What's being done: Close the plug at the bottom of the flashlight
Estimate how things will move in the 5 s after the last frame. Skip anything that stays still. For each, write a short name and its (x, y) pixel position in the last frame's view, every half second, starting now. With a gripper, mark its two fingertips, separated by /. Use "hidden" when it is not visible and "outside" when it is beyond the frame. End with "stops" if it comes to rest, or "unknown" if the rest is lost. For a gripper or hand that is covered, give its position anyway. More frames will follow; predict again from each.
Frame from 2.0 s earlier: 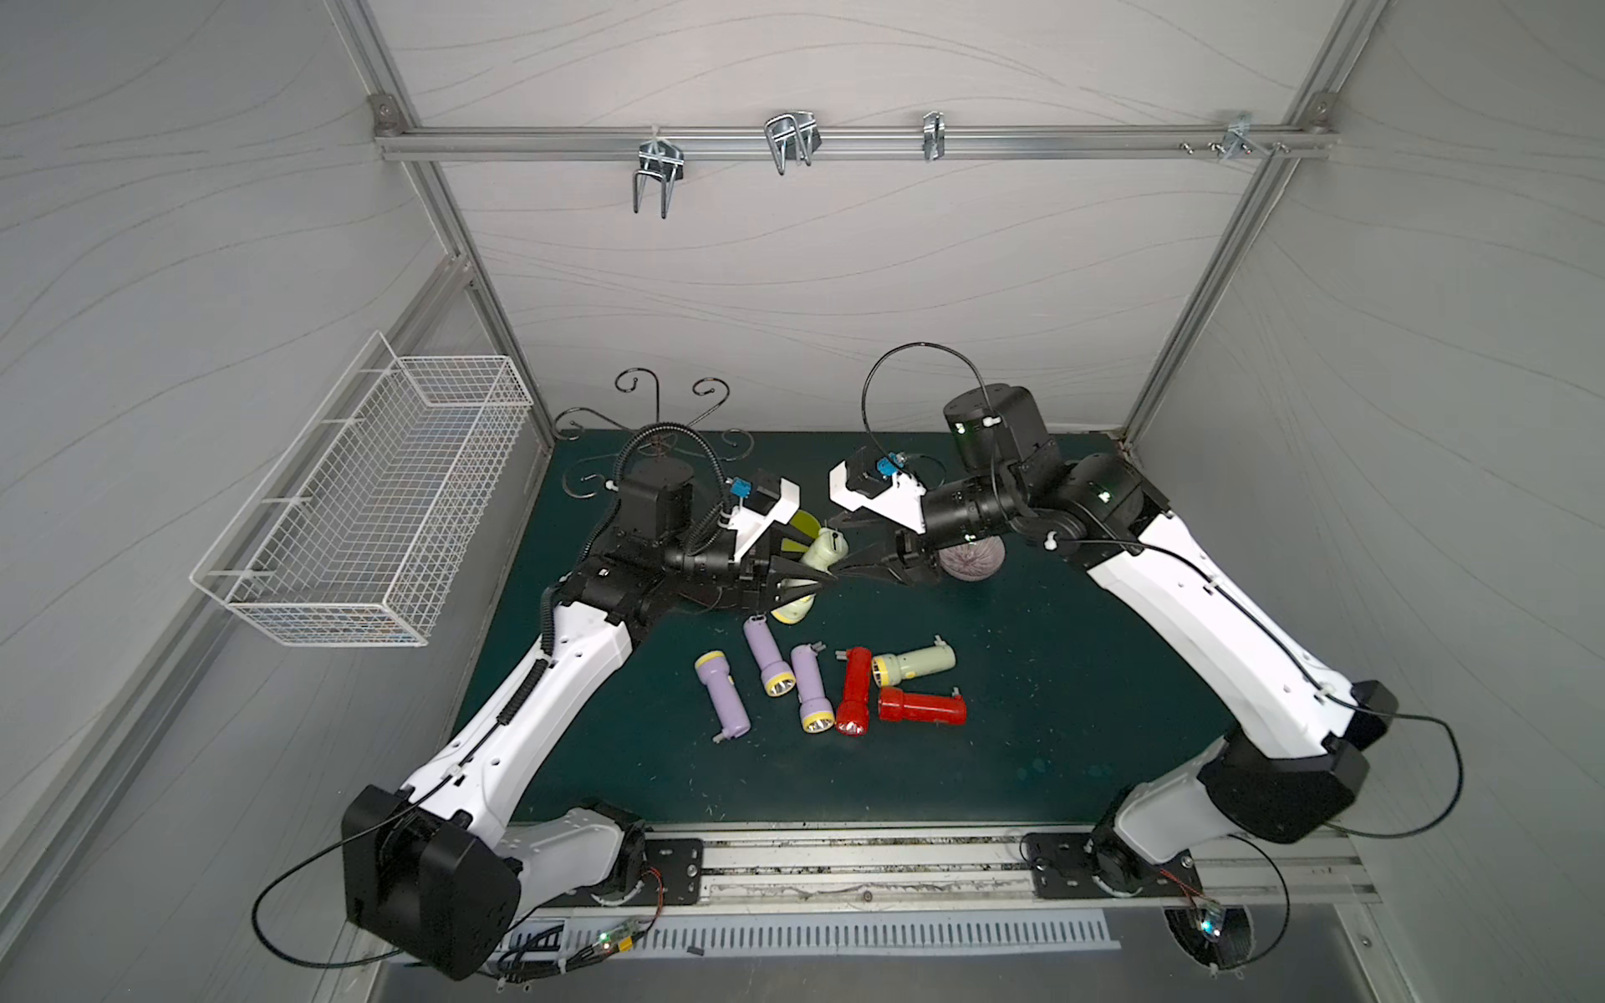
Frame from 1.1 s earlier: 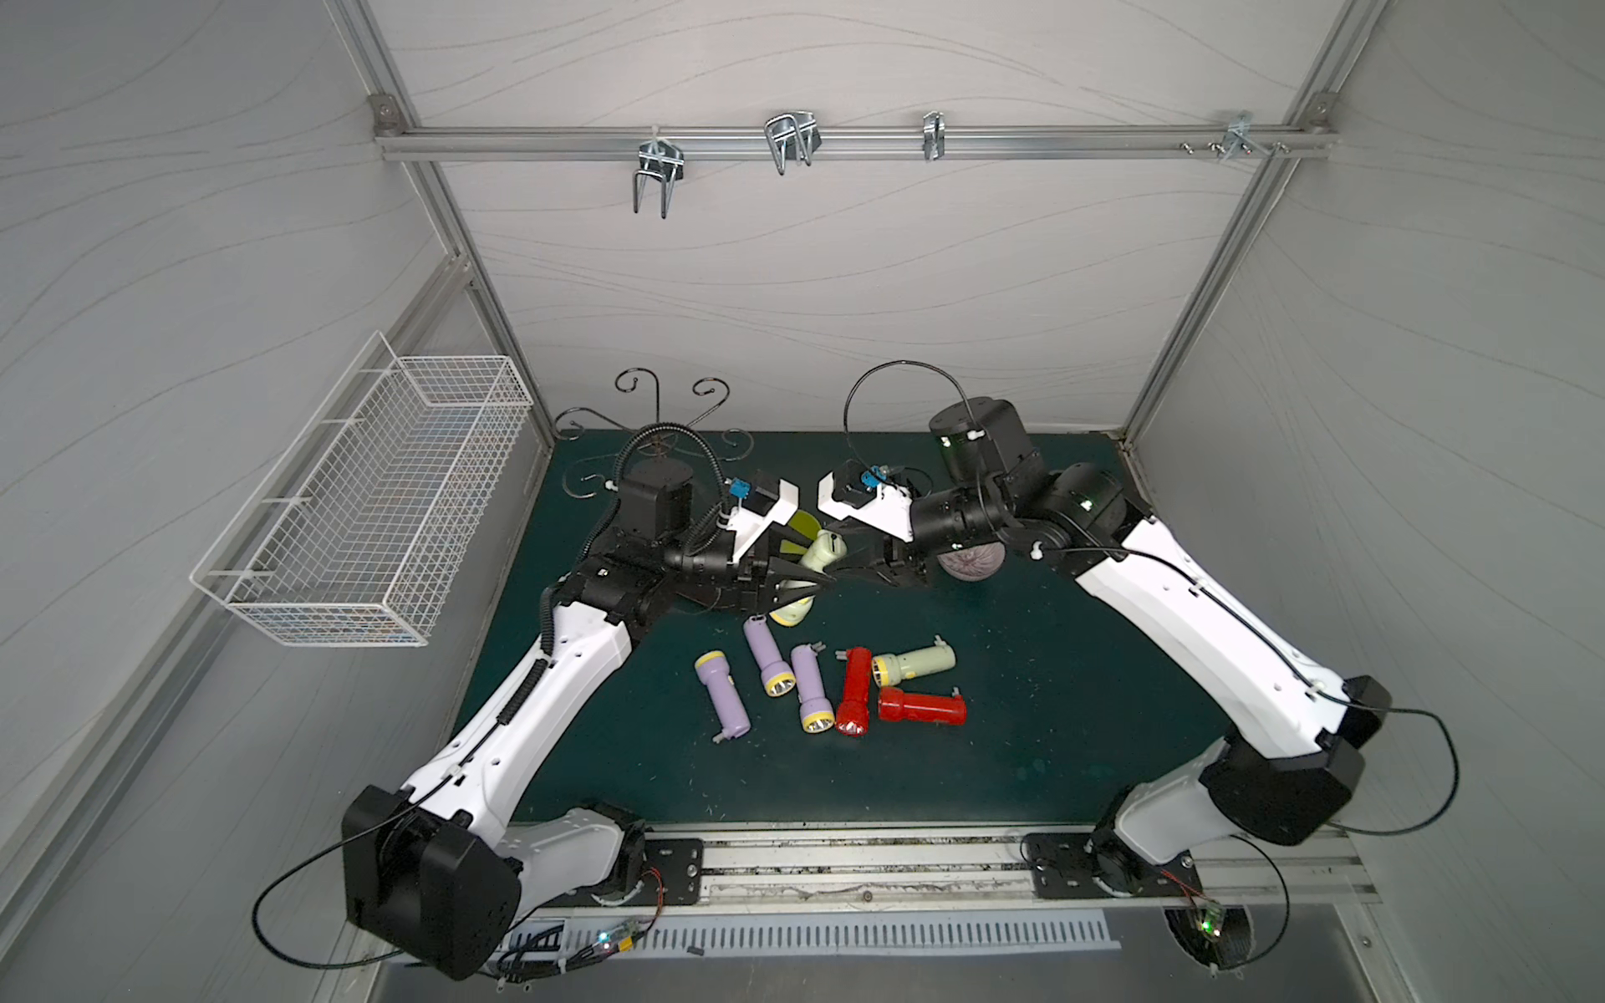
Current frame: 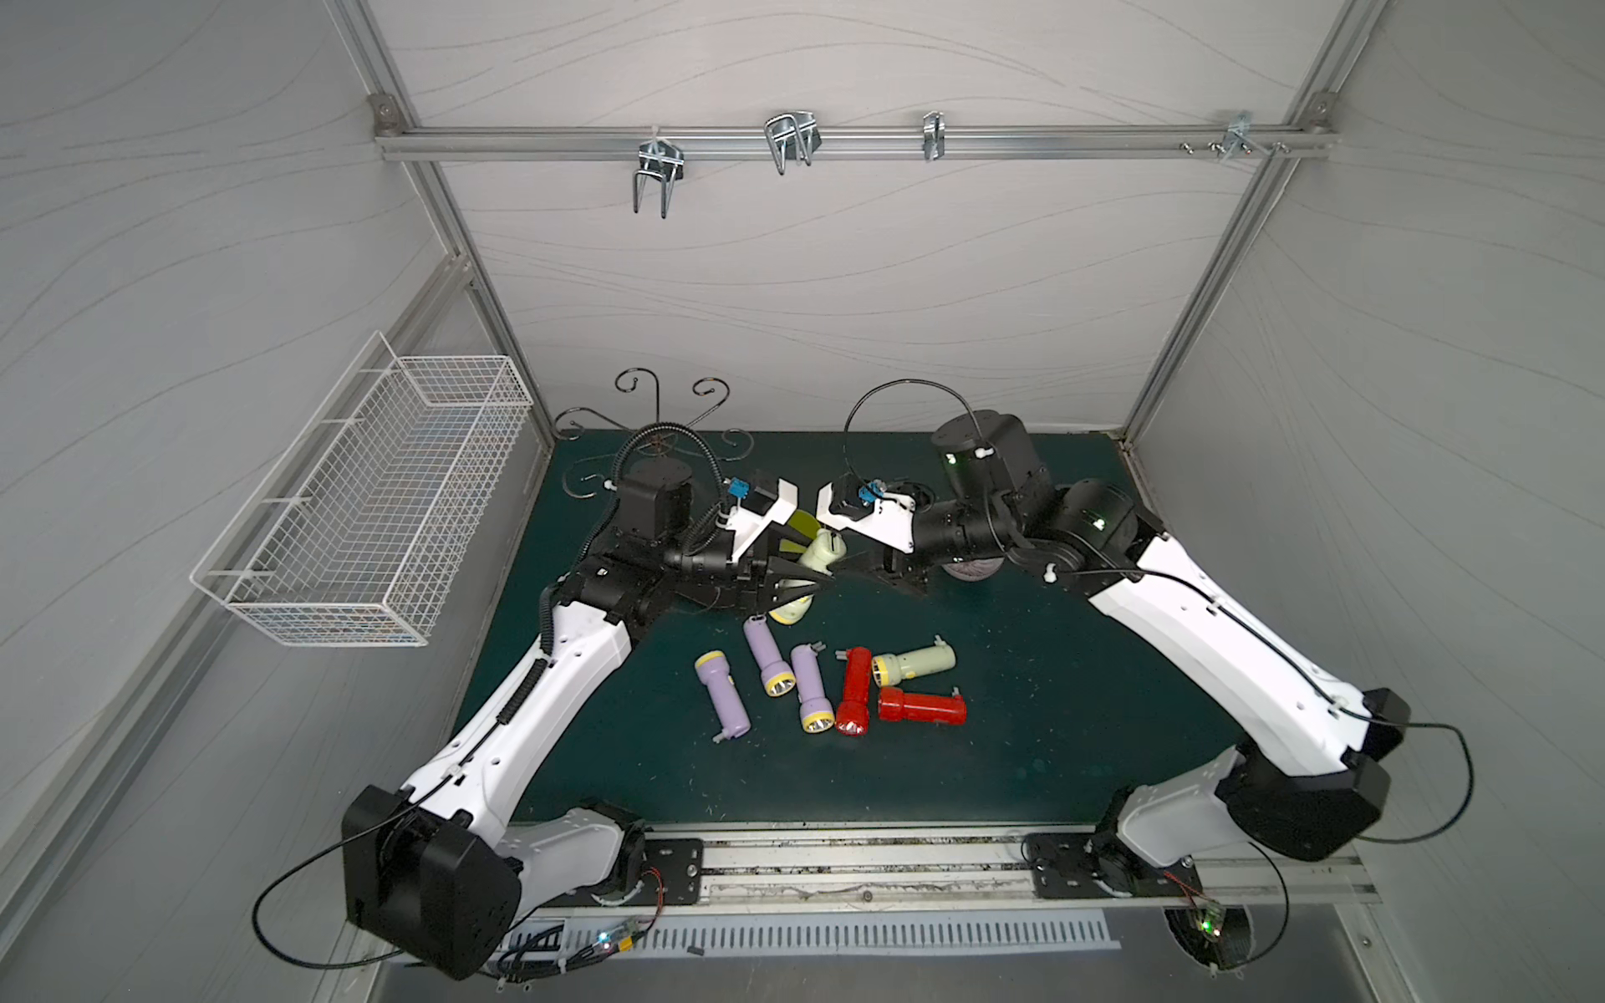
pale green flashlight: (807, 574) (807, 574) (807, 574) (806, 571) (813, 562) (826, 539) (840, 516) (861, 509) (887, 513) (958, 558) (1022, 619)
left gripper: (825, 587)/(818, 572) (823, 587)/(815, 572) (823, 584)/(815, 569) (824, 580)/(816, 565) (833, 569)/(823, 553) (845, 542)/(837, 524) (858, 515)/(852, 496) (869, 509)/(865, 486) (879, 518)/(878, 490) (860, 523)/(859, 496) (835, 533)/(832, 510)
right gripper: (830, 567)/(830, 542) (833, 564)/(833, 542) (829, 561)/(830, 538) (839, 546)/(842, 529) (891, 533)/(897, 509) (867, 540)/(878, 519) (844, 546)/(860, 530) (848, 549)/(868, 535) (869, 549)/(895, 536) (939, 592)/(967, 580) (1006, 648)/(1034, 639)

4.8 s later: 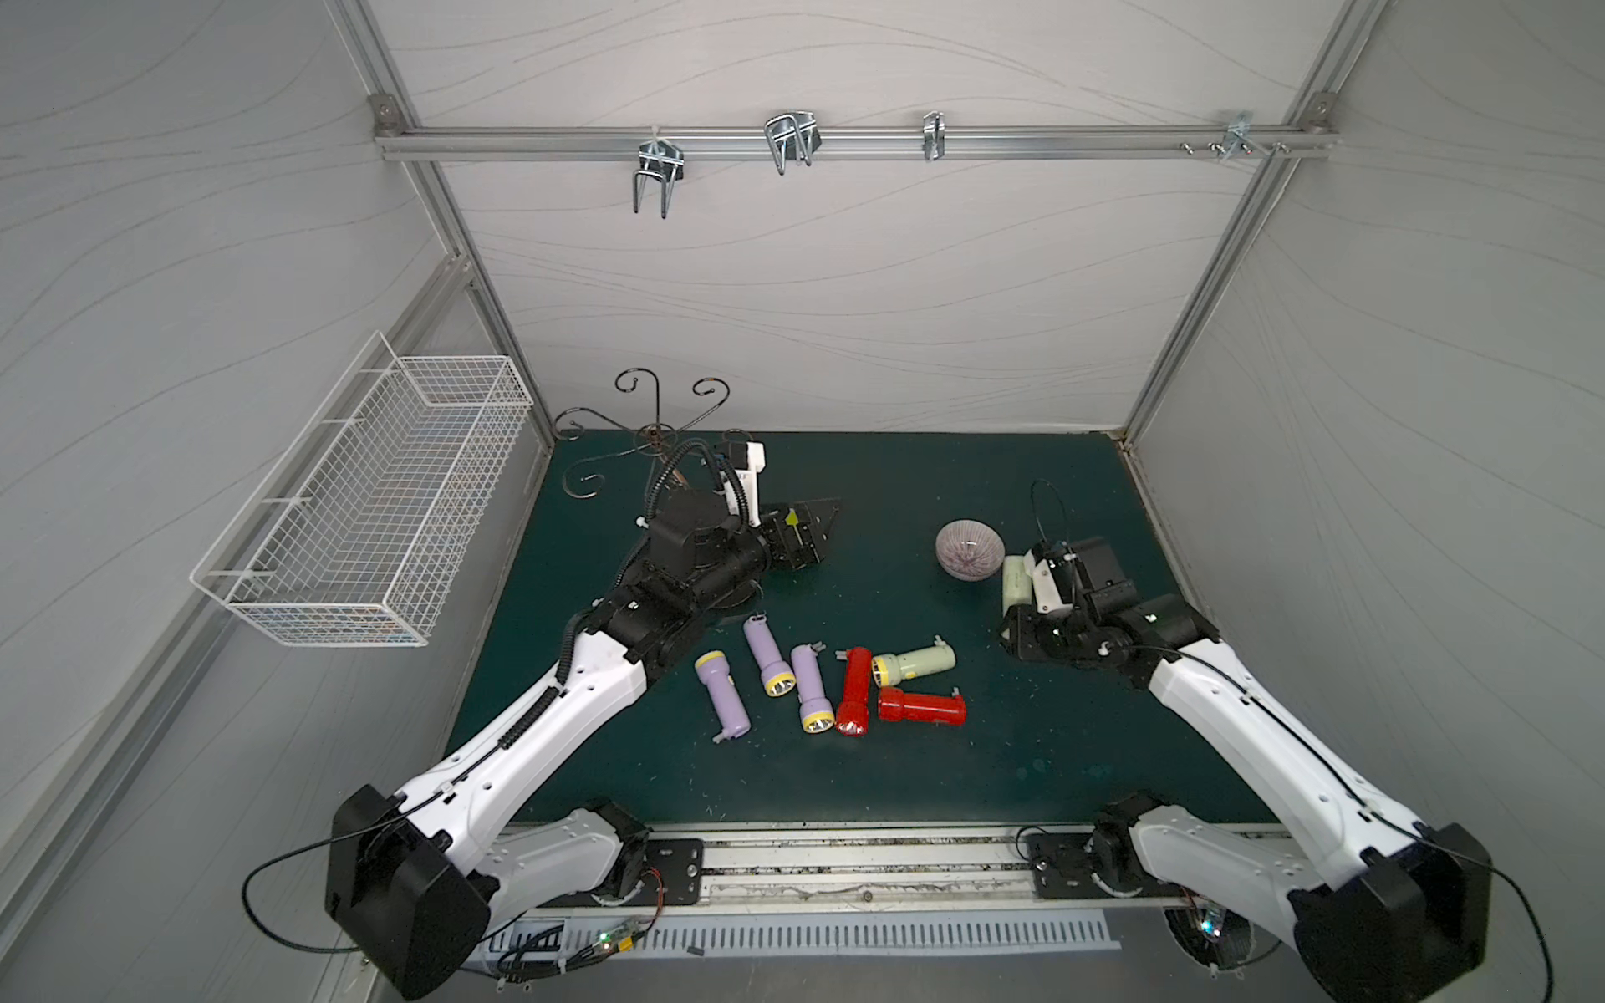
pale green flashlight: (1018, 602) (1028, 644) stops
left gripper: (838, 524)/(835, 501) (830, 547)/(828, 522) (835, 544)/(833, 519) (845, 535)/(842, 514) (843, 539)/(840, 517) (807, 572)/(805, 547) (855, 639)/(853, 614) (892, 669)/(882, 645) (928, 699)/(912, 676) (938, 715)/(918, 677) (940, 705)/(918, 677)
right gripper: (1001, 634)/(1028, 624) (1013, 670)/(1043, 662) (1011, 672)/(1043, 667) (1002, 658)/(1050, 654) (998, 637)/(1033, 624) (935, 705)/(950, 677) (955, 755)/(966, 725) (971, 715)/(984, 689) (987, 675)/(1002, 654) (1016, 672)/(1028, 652) (1021, 675)/(1033, 654)

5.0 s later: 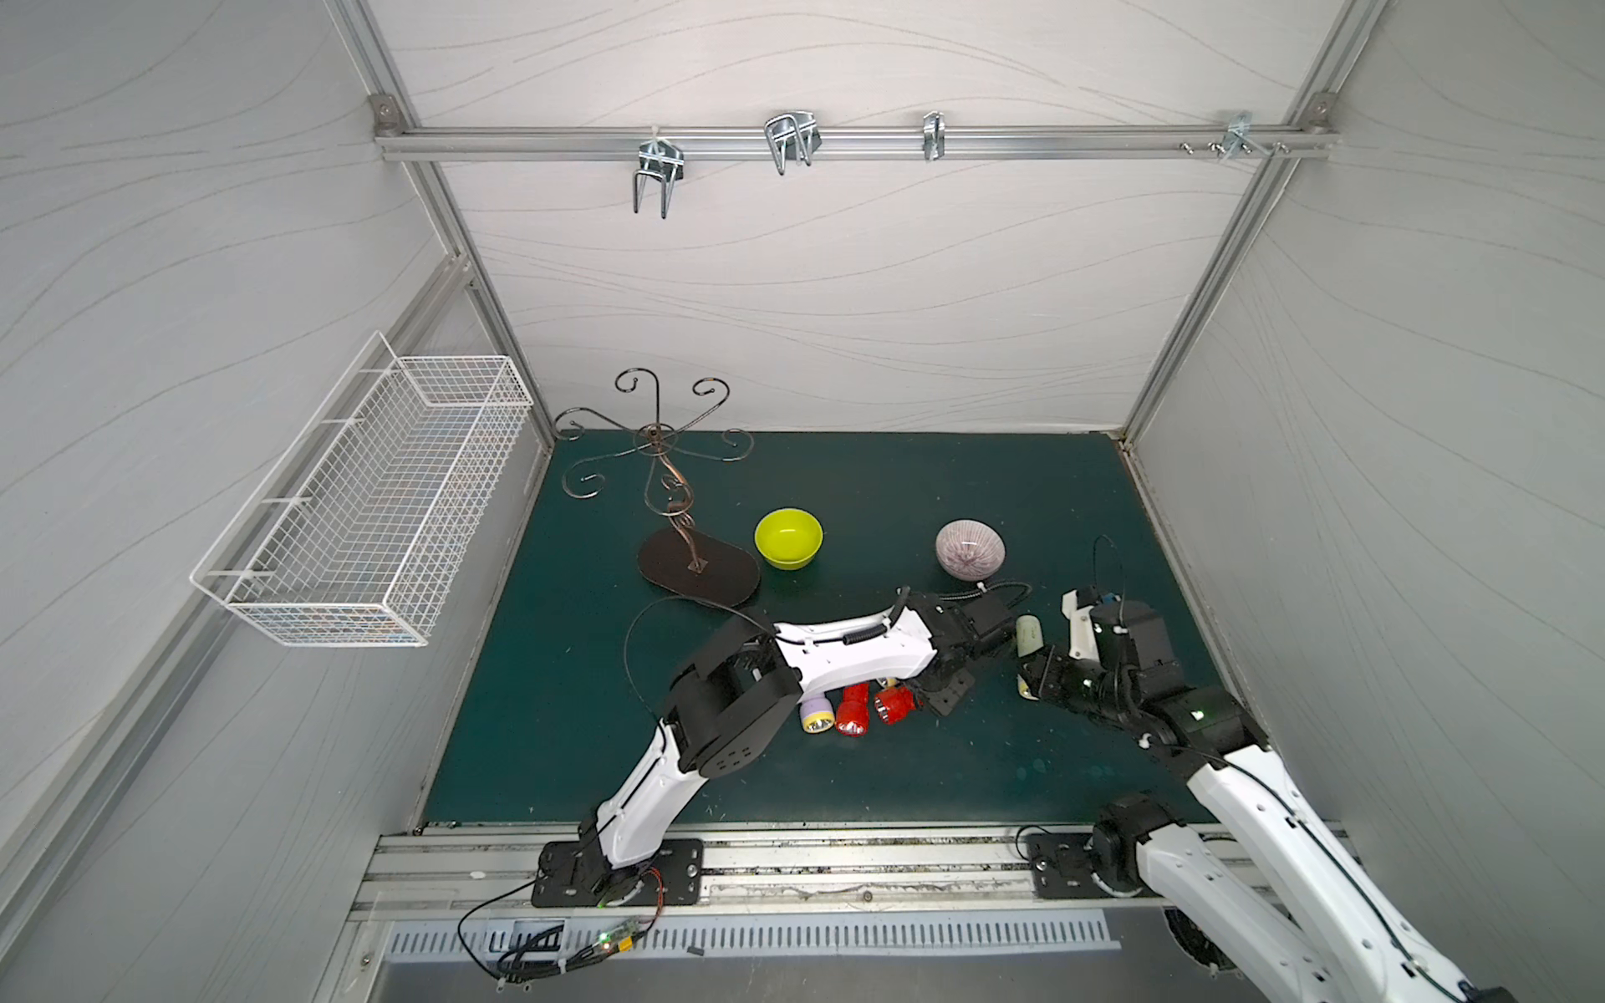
red flashlight: (918, 690) (923, 695) (932, 666) (928, 647) (904, 642) (880, 637) (870, 645) (872, 656) stops
left gripper: (940, 705)/(918, 677) (943, 705)/(920, 682) (949, 676)/(927, 657) (944, 658)/(922, 641) (920, 654)/(902, 638) (897, 651)/(881, 635) (888, 658)/(873, 643) stops
right gripper: (1021, 675)/(1033, 654) (1021, 675)/(1033, 654) (1019, 671)/(1032, 651) (1002, 660)/(1015, 640) (961, 636)/(974, 616) (919, 611)/(934, 591) (901, 623)/(916, 604) (900, 654)/(912, 636) (894, 659)/(904, 644) (887, 655)/(897, 642) (946, 629)/(954, 616)

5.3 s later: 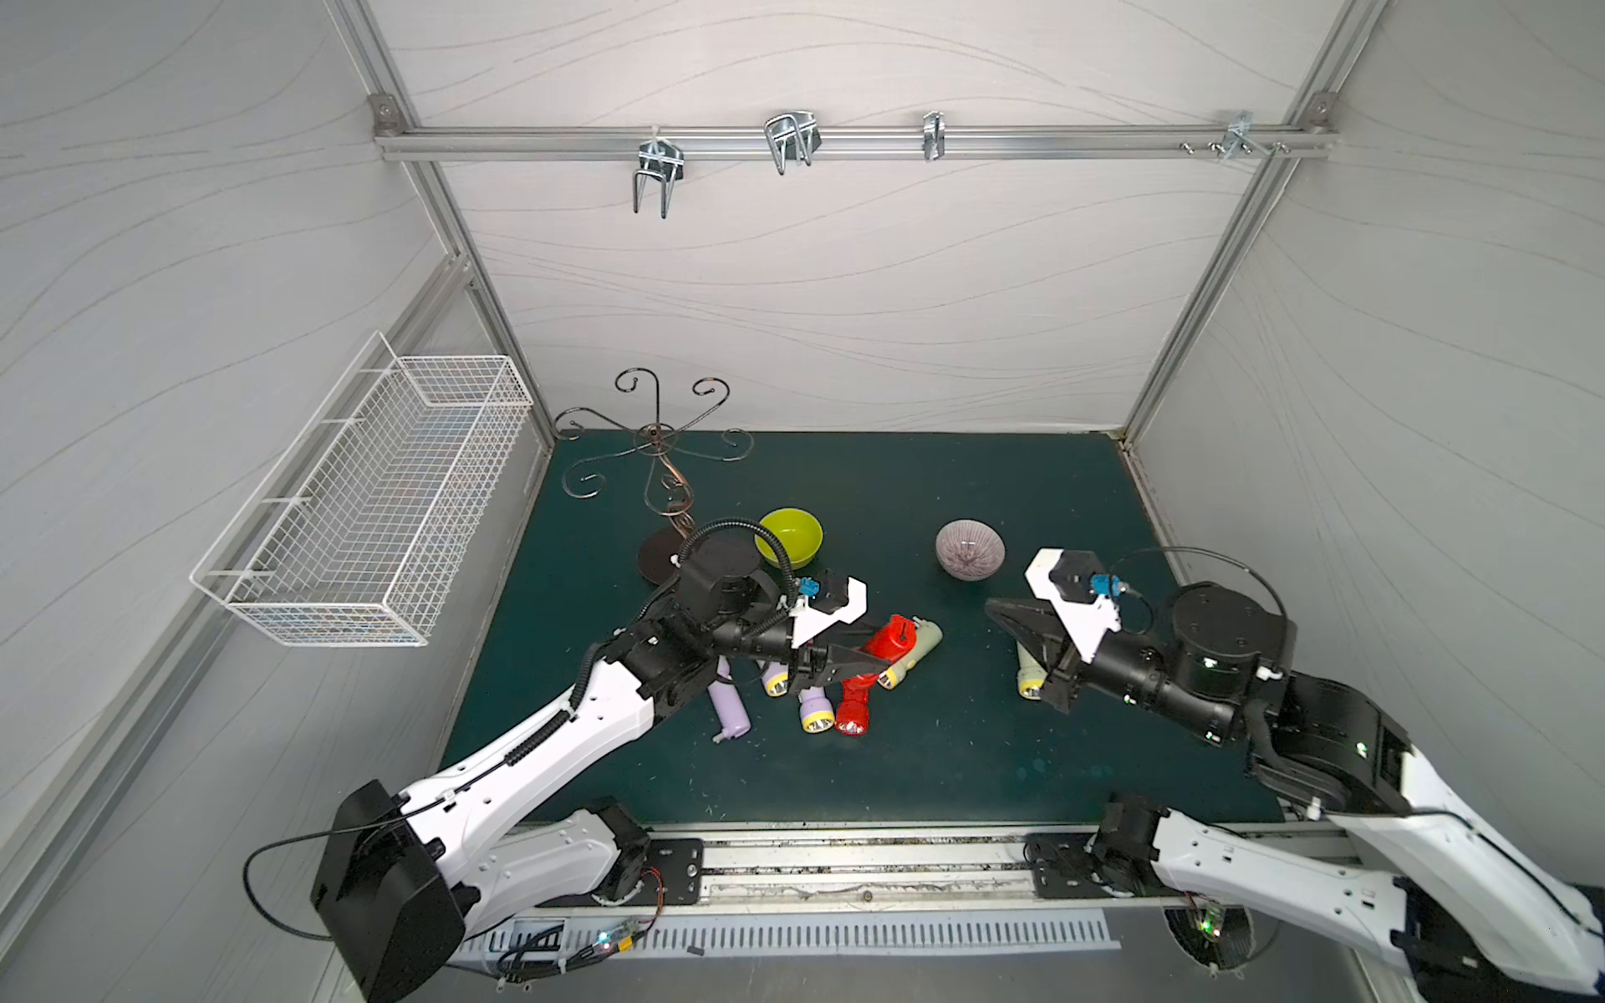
red flashlight: (878, 654) (905, 579) (940, 621) (946, 617) (952, 613) (952, 610) (950, 604) (969, 627) (998, 660) stops
left gripper: (885, 664)/(873, 649) (925, 577)/(913, 562) (957, 620)/(947, 605) (962, 614)/(952, 599) (967, 608)/(957, 593) (967, 603)/(957, 586) (966, 597)/(955, 579) (939, 587)/(930, 565) (907, 573)/(899, 553) stops
right gripper: (986, 612)/(993, 599) (1046, 649)/(1043, 614) (1047, 660)/(1047, 628) (999, 653)/(1005, 625) (950, 646)/(964, 622) (937, 637)/(954, 618) (935, 629)/(955, 617) (955, 652)/(977, 640) (985, 684)/(1008, 671) (990, 687)/(1016, 678) (986, 673)/(1018, 669)

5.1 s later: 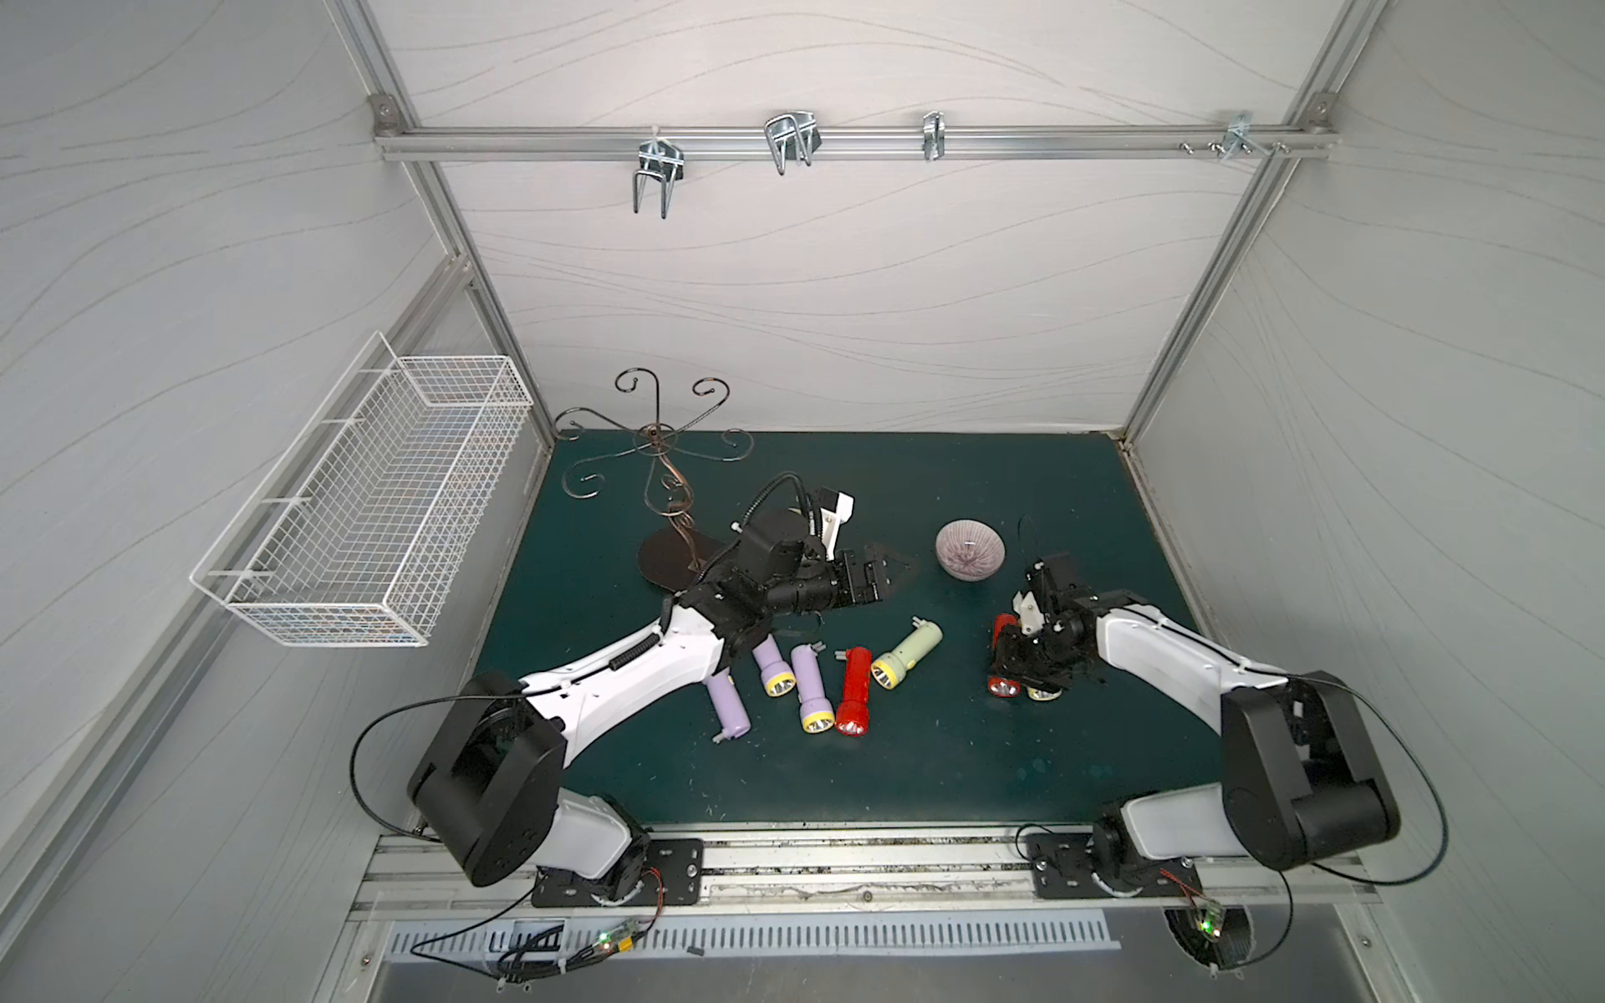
pale green flashlight: (908, 654) (908, 654) (908, 654) (908, 654) (908, 652) (911, 638) (916, 621) (920, 604) (905, 627) (891, 650) (885, 654)
left gripper: (913, 579)/(905, 559) (924, 610)/(913, 589) (936, 641)/(921, 618) (932, 661)/(903, 636) (926, 660)/(900, 639) (928, 647)/(904, 627) (930, 630)/(908, 612) (933, 614)/(913, 597) (919, 641)/(901, 623) (906, 667)/(890, 649) (901, 671)/(886, 654)
right gripper: (986, 670)/(1018, 667) (992, 659)/(1017, 648) (999, 649)/(1016, 628) (1005, 647)/(1020, 624) (1004, 645)/(1019, 622) (1002, 642)/(1017, 620) (1001, 638)/(1017, 619) (1001, 634)/(1016, 617) (966, 629)/(981, 602) (932, 623)/(947, 587) (917, 631)/(930, 599)

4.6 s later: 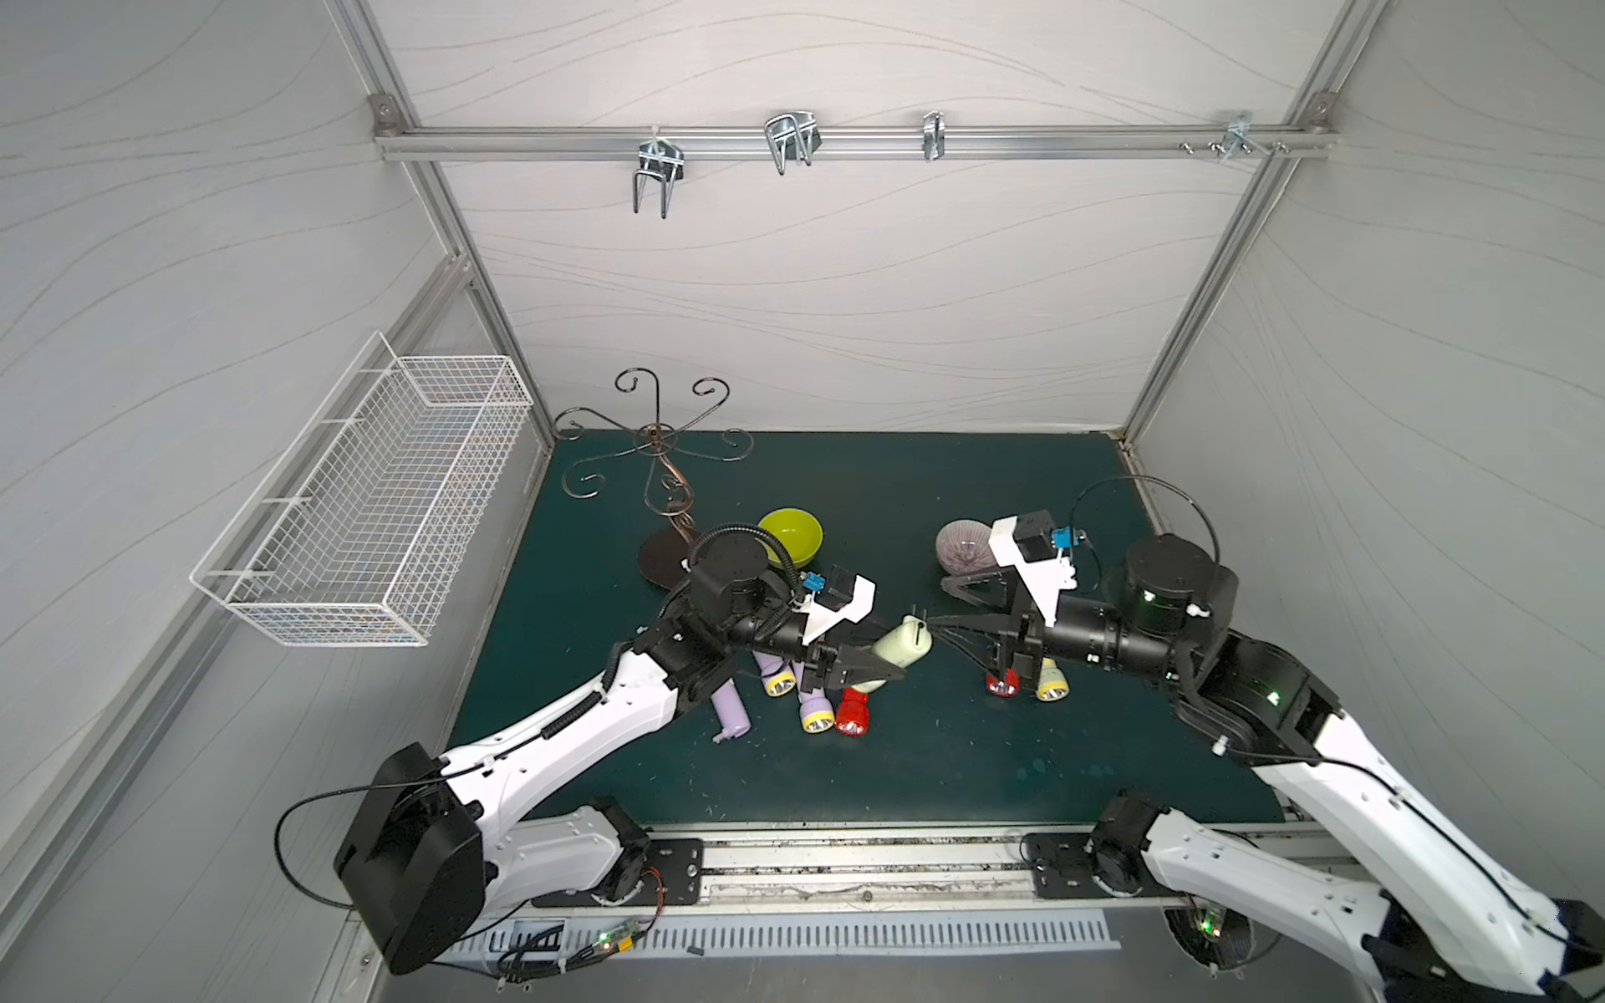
right gripper: (925, 622)/(940, 584) (915, 633)/(927, 603) (904, 645)/(913, 622) (899, 643)/(906, 625) (901, 636)/(908, 619) (927, 618)/(934, 606) (911, 633)/(919, 624) stops

